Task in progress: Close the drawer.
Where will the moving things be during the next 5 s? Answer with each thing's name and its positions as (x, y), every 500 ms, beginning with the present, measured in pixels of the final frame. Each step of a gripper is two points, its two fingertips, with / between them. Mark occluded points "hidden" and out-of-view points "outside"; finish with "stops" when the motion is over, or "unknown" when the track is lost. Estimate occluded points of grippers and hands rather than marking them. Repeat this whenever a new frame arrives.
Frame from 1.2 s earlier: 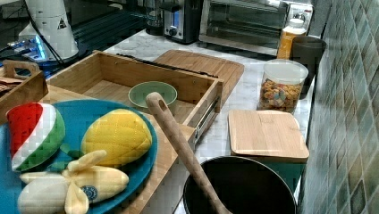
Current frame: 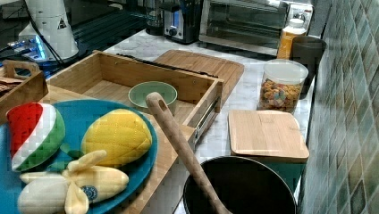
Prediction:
wooden drawer with black handle: (139, 97) (139, 97) (139, 97) (139, 97) (139, 97) (139, 97) (132, 103) (123, 110) (114, 118) (103, 127) (92, 137)
light green bowl: (153, 99) (153, 99) (153, 99) (153, 99) (153, 99) (153, 99) (146, 105) (138, 113) (130, 120) hidden hidden
black robot gripper: outside outside outside (192, 54)/(196, 54) (184, 59)/(187, 60) (173, 67)/(177, 67) (164, 73)/(168, 74) (155, 80)/(159, 81) (146, 86)/(151, 87) (135, 95)/(140, 96) (124, 103)/(130, 105)

